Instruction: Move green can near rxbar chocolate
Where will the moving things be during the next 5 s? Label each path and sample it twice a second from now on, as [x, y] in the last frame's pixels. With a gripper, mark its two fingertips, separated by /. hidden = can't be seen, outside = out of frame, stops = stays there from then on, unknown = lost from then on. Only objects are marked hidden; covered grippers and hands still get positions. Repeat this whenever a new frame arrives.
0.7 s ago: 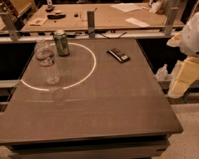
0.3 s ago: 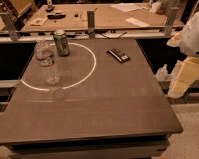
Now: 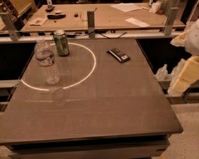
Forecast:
robot gripper: [171, 94]/[171, 43] [177, 91]/[188, 45] [176, 88]/[191, 48] [172, 85]/[187, 51] [168, 82]/[185, 51] [162, 80]/[179, 51] [151, 81]/[169, 53] [141, 79]/[159, 53] [130, 74]/[150, 50] [117, 69]/[140, 46] [106, 65]/[131, 44]

